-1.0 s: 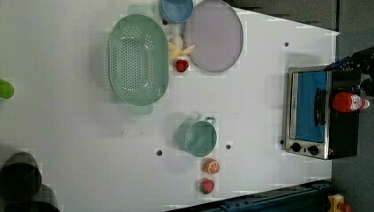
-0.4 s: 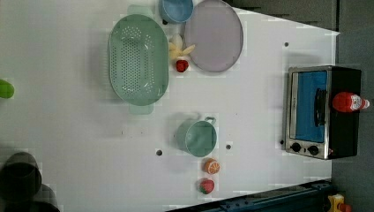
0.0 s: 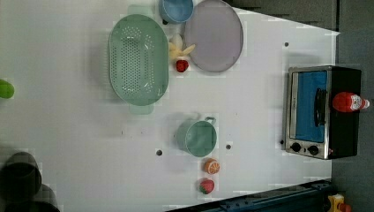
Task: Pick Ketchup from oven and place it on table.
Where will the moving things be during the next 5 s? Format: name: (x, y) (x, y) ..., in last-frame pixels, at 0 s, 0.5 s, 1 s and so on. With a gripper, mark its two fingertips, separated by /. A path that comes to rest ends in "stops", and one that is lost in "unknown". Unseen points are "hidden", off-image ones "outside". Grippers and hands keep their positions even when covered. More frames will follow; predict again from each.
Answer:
red ketchup bottle: (349, 102) (349, 102) (349, 102) (348, 102) (347, 103) (352, 101) (362, 96) (370, 89) (317, 84) (273, 101) (249, 116)
black robot gripper: outside outside (366, 93)/(368, 120) (358, 89)/(360, 114) (349, 89)/(353, 116) (353, 89)/(358, 111) (359, 88)/(364, 111) outside (293, 82)/(313, 102) (262, 100)/(280, 114) (242, 114)/(258, 125)

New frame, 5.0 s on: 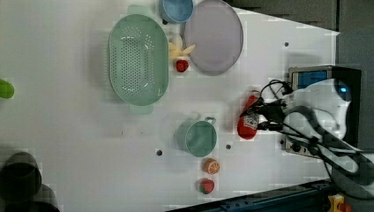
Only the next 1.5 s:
red ketchup bottle: (250, 117) (245, 113) (241, 110) (239, 108)
black robot gripper: (240, 115)/(255, 127) (268, 92)/(285, 110) (296, 69)/(315, 94) (311, 56)/(332, 85)

